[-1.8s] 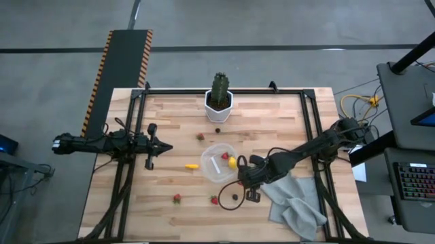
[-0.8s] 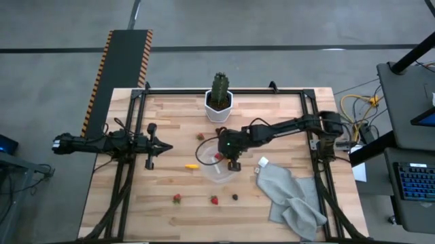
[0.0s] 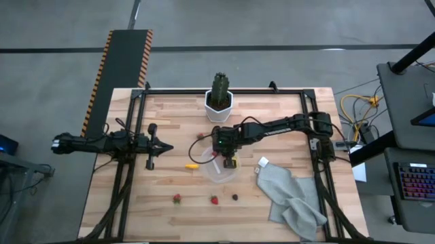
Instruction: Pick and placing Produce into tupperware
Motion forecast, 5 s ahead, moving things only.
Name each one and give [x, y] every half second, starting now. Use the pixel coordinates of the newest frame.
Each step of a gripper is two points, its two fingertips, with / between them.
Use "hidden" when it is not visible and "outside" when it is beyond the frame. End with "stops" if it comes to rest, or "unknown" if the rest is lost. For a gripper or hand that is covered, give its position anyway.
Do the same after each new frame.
robot's right gripper: [221, 153]/[221, 153] [221, 155]/[221, 152] [213, 141]/[213, 137] [215, 132]/[215, 123] [215, 132]/[216, 123] [226, 137]/[226, 128] [223, 136]/[224, 128] [223, 135]/[225, 127] [220, 137]/[222, 130] [221, 137]/[222, 130] [223, 135]/[223, 134]

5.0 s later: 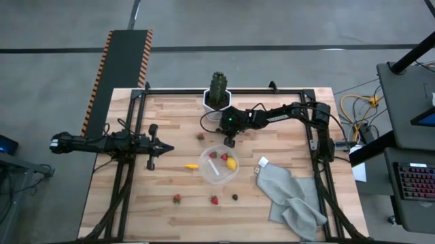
blackberry: [217, 130] [222, 130] [220, 131] [218, 149] [219, 153] stops
robot's right gripper: [223, 135]/[223, 134] [226, 132]/[226, 132] [224, 134]/[224, 134] [222, 150]/[222, 150] [223, 154]/[223, 154] [225, 154]/[225, 154] [225, 154]/[225, 154] [225, 154]/[225, 154] [219, 154]/[219, 151] [232, 159]/[232, 155] [246, 186]/[245, 182]

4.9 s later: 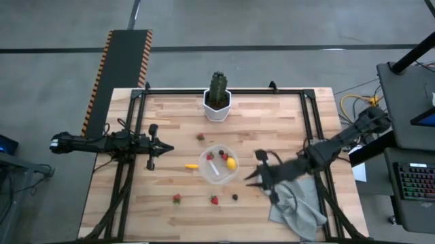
robot's right gripper: [245, 184]/[244, 180] [240, 202]/[237, 192] [237, 198]/[236, 187] [236, 200]/[235, 189] [235, 203]/[234, 193] [235, 203]/[234, 193] [235, 203]/[234, 193] [235, 202]/[233, 192] [234, 201]/[233, 192] [233, 206]/[232, 197] [236, 204]/[234, 195]

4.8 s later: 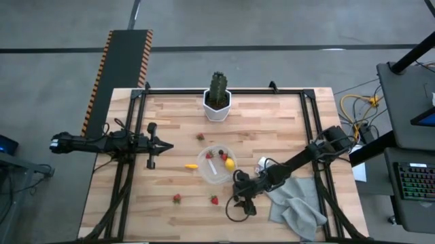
blackberry: [236, 199] [236, 199] [236, 199] [236, 198] [233, 193] [230, 188] [226, 181] [223, 168] [220, 156] stops
robot's right gripper: [235, 205]/[233, 196] [237, 205]/[235, 196] [238, 205]/[236, 197] [238, 202]/[237, 199] [239, 203]/[238, 200] [234, 196]/[233, 193] [221, 180]/[220, 177] [216, 154]/[216, 151] [217, 151]/[217, 148] [214, 155]/[214, 151] [214, 156]/[214, 151]

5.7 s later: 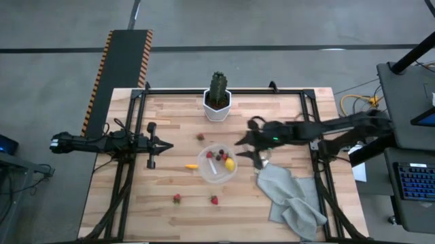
robot's left gripper: [173, 146]/[173, 146] [171, 144]/[171, 144] [175, 137]/[176, 139] [182, 140]/[183, 145] [191, 139]/[192, 147] [201, 137]/[201, 145] [203, 136]/[203, 144] [202, 135]/[202, 143] [202, 136]/[202, 142] [203, 139]/[203, 141] [202, 140]/[202, 140]
robot's right gripper: [235, 154]/[235, 146] [253, 156]/[252, 147] [249, 150]/[249, 141] [235, 143]/[237, 135] [246, 139]/[248, 131] [255, 138]/[257, 130] stops

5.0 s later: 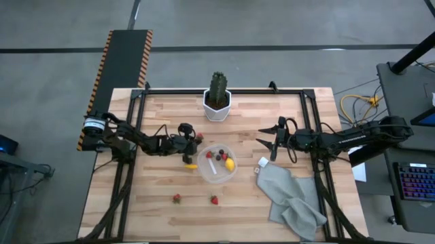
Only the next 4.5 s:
red strawberry: [200, 137] [198, 134] [202, 145] [206, 157] [208, 164] stops
robot's left gripper: [202, 140]/[202, 140] [202, 136]/[202, 136] [203, 144]/[203, 144] [206, 160]/[206, 160] [208, 165]/[208, 165] [209, 164]/[209, 164] [209, 164]/[209, 164] [209, 162]/[208, 165] [197, 154]/[196, 158] [192, 161]/[191, 166]

